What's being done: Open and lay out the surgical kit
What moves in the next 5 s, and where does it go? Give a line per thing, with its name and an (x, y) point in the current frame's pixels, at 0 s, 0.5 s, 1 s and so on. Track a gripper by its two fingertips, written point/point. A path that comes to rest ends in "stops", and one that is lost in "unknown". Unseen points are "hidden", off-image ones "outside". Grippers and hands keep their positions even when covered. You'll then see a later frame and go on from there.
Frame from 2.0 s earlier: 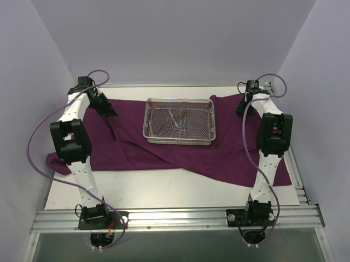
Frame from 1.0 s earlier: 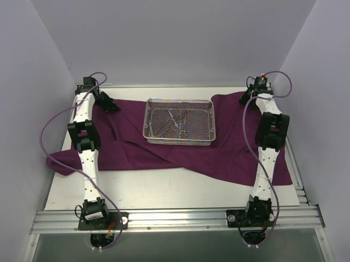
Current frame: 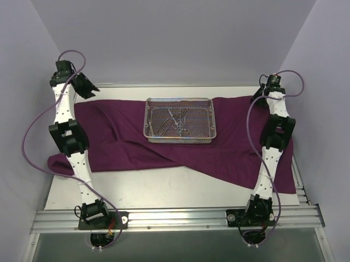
purple cloth wrap: (180, 141) (180, 141) (180, 141) (180, 133) (178, 124) (178, 126) stops
wire mesh instrument tray: (180, 121) (180, 121) (180, 121) (180, 116) (180, 109) stops
left gripper: (100, 91)/(95, 96) (96, 125)/(94, 126) (101, 128)/(98, 129) (100, 122)/(98, 123) (95, 117)/(93, 118) (95, 115)/(92, 117) (101, 119)/(96, 123) (106, 126)/(102, 130) (108, 129)/(104, 131) (107, 130)/(104, 133) (97, 130)/(87, 138)
right gripper: (250, 102)/(252, 103) (247, 115)/(249, 116) (241, 122)/(243, 123) (238, 110)/(240, 111) (235, 104)/(237, 105) (234, 109)/(238, 112) (239, 118)/(244, 121) (232, 138)/(235, 138) (227, 155)/(230, 155) (231, 157)/(234, 158) (189, 128)/(198, 127)

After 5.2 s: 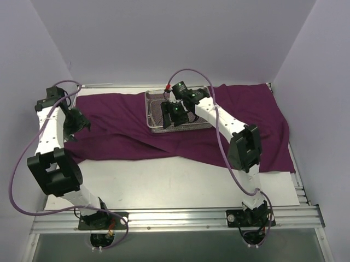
purple cloth wrap: (179, 128) (179, 128) (179, 128) (179, 128) (179, 129) (174, 136) (170, 142) (170, 142) (170, 143) stops
left gripper: (90, 129)/(77, 141) (104, 120)/(91, 131) (113, 125)/(102, 136) (115, 140)/(108, 147) (118, 156)/(115, 159) (119, 167)/(113, 175) (119, 157)/(111, 166) (117, 128)/(115, 129) (116, 127)/(114, 128) (112, 124)/(111, 125) (110, 121)/(107, 123)
right gripper: (165, 128)/(178, 126) (185, 131)/(199, 130) (196, 130)/(210, 130) (195, 133)/(209, 133) (194, 135)/(208, 135) (193, 140)/(205, 139) (200, 140)/(211, 140) (227, 143)/(233, 144) (249, 157)/(252, 157) (257, 165)/(260, 166) (249, 145)/(254, 147)

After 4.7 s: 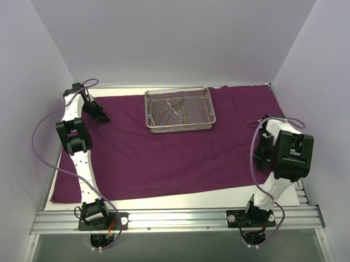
left gripper: (111, 121)/(109, 122) (108, 122)/(105, 124) (115, 131)/(113, 133) (109, 121)/(107, 122) (101, 121)/(98, 122) (99, 122)/(96, 124) (103, 135)/(101, 136) (104, 137)/(102, 138) (101, 139)/(99, 140) (99, 141)/(96, 142) (97, 141)/(96, 142)
right gripper: (258, 169)/(260, 169) (242, 126)/(249, 129) (234, 134)/(236, 135) (225, 138)/(228, 139) (226, 138)/(229, 139) (233, 138)/(236, 139) (213, 141)/(215, 141) (187, 153)/(189, 153) (180, 156)/(183, 156) (174, 159)/(177, 159) (179, 157)/(182, 156)

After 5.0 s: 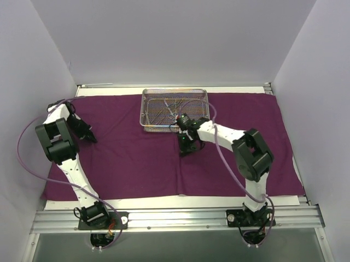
left gripper: (97, 141)/(96, 142) (102, 138)/(100, 139) (102, 140)/(100, 141) (101, 140)/(99, 141) (107, 142)/(104, 143) stops
right gripper: (180, 157)/(183, 156) (234, 148)/(237, 149) (254, 154)/(256, 155) (263, 145)/(265, 145) (274, 151)/(276, 152) (277, 158)/(280, 159) (275, 155)/(277, 156) (273, 155)/(275, 156) (277, 154)/(279, 155) (265, 152)/(267, 153) (264, 151)/(266, 152)

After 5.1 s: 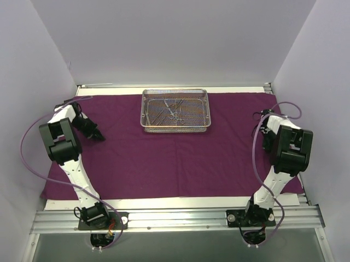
left gripper: (106, 139)/(103, 140) (106, 139)/(103, 140) (106, 139)/(104, 140) (106, 140)/(104, 141) (106, 139)/(104, 140) (107, 139)/(104, 140) (104, 140)/(102, 141) (101, 141)/(99, 142) (100, 141)/(98, 142) (98, 143)/(96, 145) (95, 127)/(93, 128)
right gripper: (264, 150)/(266, 151) (272, 154)/(274, 155) (275, 158)/(277, 159) (277, 156)/(279, 157) (274, 150)/(276, 151) (268, 143)/(270, 144) (263, 137)/(265, 138) (260, 131)/(262, 132) (251, 125)/(254, 126) (253, 126)/(255, 127) (238, 113)/(240, 114)

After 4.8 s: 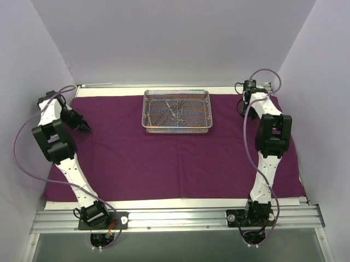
wire mesh instrument tray: (177, 112) (177, 112) (177, 112) (177, 112) (177, 112) (177, 112) (177, 112) (177, 111) (174, 111) (151, 111) (135, 118)
left gripper: (92, 129)/(90, 131) (101, 121)/(98, 122) (99, 122)/(97, 124) (95, 116)/(91, 120) (123, 103)/(119, 108) (140, 105)/(135, 110) (144, 109)/(139, 113) (146, 110)/(142, 113) (143, 111)/(141, 113) (119, 112)/(117, 114) (102, 119)/(100, 121)
right gripper: (242, 116)/(244, 117) (230, 108)/(232, 109) (236, 108)/(238, 109) (230, 105)/(244, 109) (213, 93)/(228, 97) (203, 102)/(217, 105) (201, 106)/(214, 109) (204, 106)/(211, 108) (203, 106)/(205, 107) (183, 106)/(185, 107) (167, 112)/(169, 113)

